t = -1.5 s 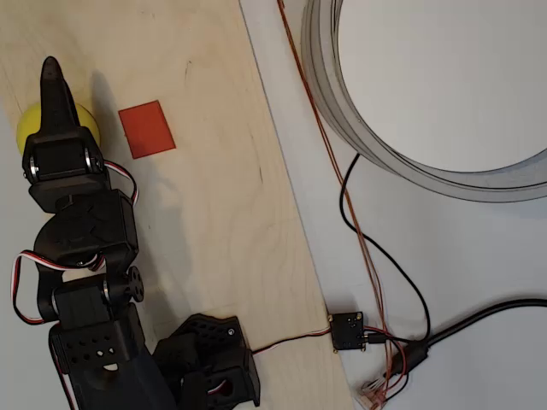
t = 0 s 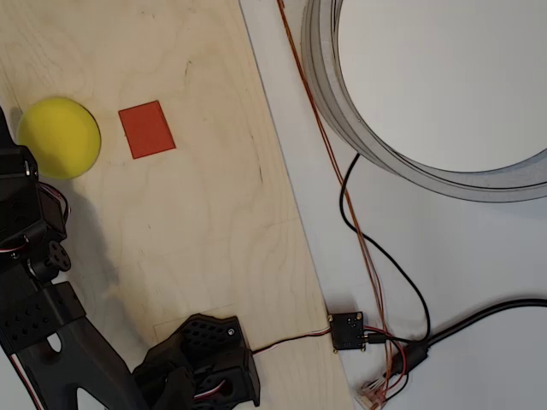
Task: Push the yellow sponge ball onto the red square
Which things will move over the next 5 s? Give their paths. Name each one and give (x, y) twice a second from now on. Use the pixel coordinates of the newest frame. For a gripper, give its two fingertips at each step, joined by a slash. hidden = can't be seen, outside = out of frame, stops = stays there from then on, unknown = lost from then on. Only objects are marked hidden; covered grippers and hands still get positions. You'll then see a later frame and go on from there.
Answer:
yellow sponge ball: (58, 138) (58, 138) (58, 138) (56, 138) (65, 135) (93, 130) (105, 131) (106, 130) (102, 133) (91, 135) (104, 126)
gripper: outside outside (3, 97)/(4, 74) (14, 88)/(16, 66) (30, 84)/(28, 64) (71, 69)/(69, 50) (98, 67)/(95, 49) (118, 61)/(114, 43) (78, 105)/(77, 87) (59, 129)/(60, 112) (63, 125)/(64, 108)

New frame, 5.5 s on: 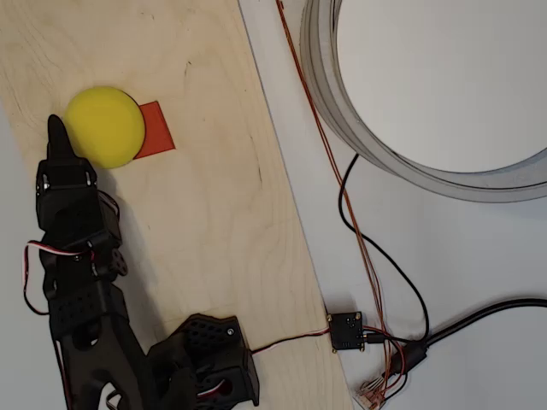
yellow sponge ball: (104, 126) (116, 120) (128, 115) (138, 111) (136, 112) (136, 112) (136, 112) (137, 111) (138, 112) (143, 124) (146, 134)
gripper: (51, 134)/(52, 117) (59, 131)/(61, 114) (82, 114)/(85, 97) (93, 110)/(97, 94) (96, 122)/(101, 105) (86, 116)/(89, 101) (112, 60)/(115, 44) (116, 55)/(121, 39) (119, 58)/(125, 43) (124, 76)/(129, 61) (128, 89)/(133, 74)

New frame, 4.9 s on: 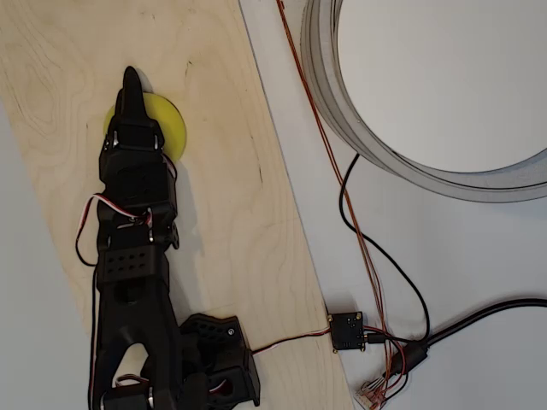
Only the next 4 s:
gripper: (127, 86)/(133, 71) (132, 96)/(137, 81) (125, 77)/(127, 62) (136, 127)/(141, 113) (143, 152)/(147, 141) (153, 163)/(158, 150) (152, 151)/(158, 137) (147, 143)/(153, 129) (145, 137)/(151, 123)

